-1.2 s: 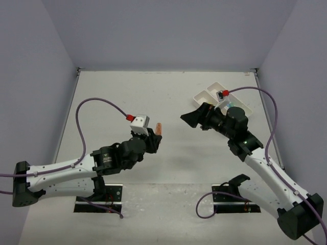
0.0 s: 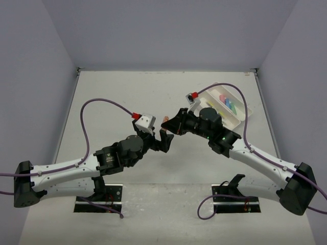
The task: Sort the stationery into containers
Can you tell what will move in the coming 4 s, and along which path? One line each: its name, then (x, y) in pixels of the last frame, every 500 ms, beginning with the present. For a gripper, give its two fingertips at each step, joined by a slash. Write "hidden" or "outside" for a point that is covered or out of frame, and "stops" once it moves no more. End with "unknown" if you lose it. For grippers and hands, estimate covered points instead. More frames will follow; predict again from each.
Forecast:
orange highlighter: (165, 124) hidden hidden (230, 104) stops
robot's left gripper: (155, 127)/(173, 134) (151, 139)/(169, 146) (151, 142)/(168, 150) (150, 144)/(167, 152) (138, 121)/(157, 123) (112, 101)/(133, 97) (90, 112)/(112, 110) (95, 121)/(116, 120) (94, 120)/(115, 119)
robot's right gripper: (162, 124)/(163, 124) (200, 97)/(202, 97) (229, 91)/(230, 91) (227, 97)/(232, 97) (221, 86)/(241, 89) (235, 106)/(257, 109) (231, 130)/(251, 130) (229, 132)/(248, 131) (228, 131)/(247, 131)

